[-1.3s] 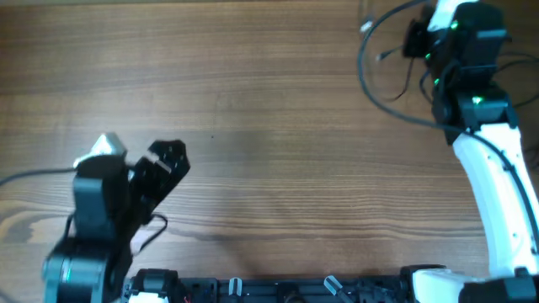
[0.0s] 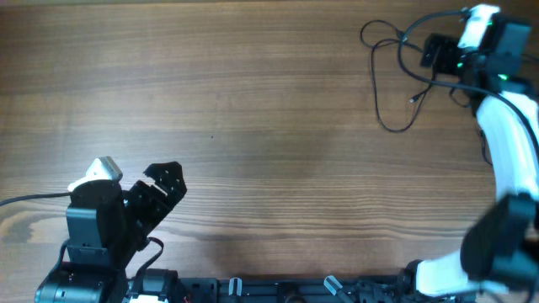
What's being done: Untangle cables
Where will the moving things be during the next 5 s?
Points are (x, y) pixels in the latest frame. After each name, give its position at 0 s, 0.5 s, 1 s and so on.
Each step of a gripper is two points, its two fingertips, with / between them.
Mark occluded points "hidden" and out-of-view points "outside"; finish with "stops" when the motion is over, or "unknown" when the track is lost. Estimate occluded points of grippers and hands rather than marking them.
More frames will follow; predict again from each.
robot's left gripper: (149, 195)/(178, 165) (149, 195)/(178, 165) (149, 195)/(178, 165) (149, 195)/(178, 165) (149, 195)/(178, 165) (149, 195)/(178, 165) (149, 195)/(178, 165) (149, 195)/(178, 165) (149, 195)/(178, 165) (149, 195)/(178, 165) (138, 197)/(166, 169)
robot's right gripper: (429, 40)/(472, 46) (426, 101)/(477, 103) (416, 182)/(473, 179) (417, 185)/(467, 190) (397, 171)/(446, 162) (377, 164)/(424, 150) (378, 158)/(421, 150) (385, 157)/(430, 152) stops

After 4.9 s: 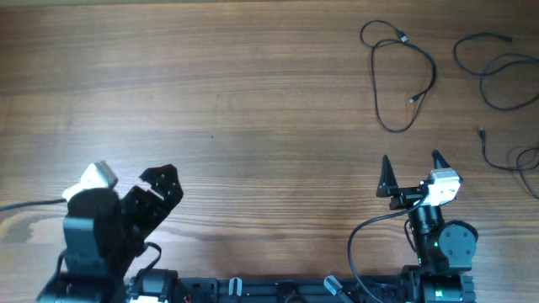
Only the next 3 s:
robot's left gripper: (143, 198)/(172, 167) (134, 187)/(165, 175) (143, 160)/(181, 155) (153, 160)/(196, 163) stops

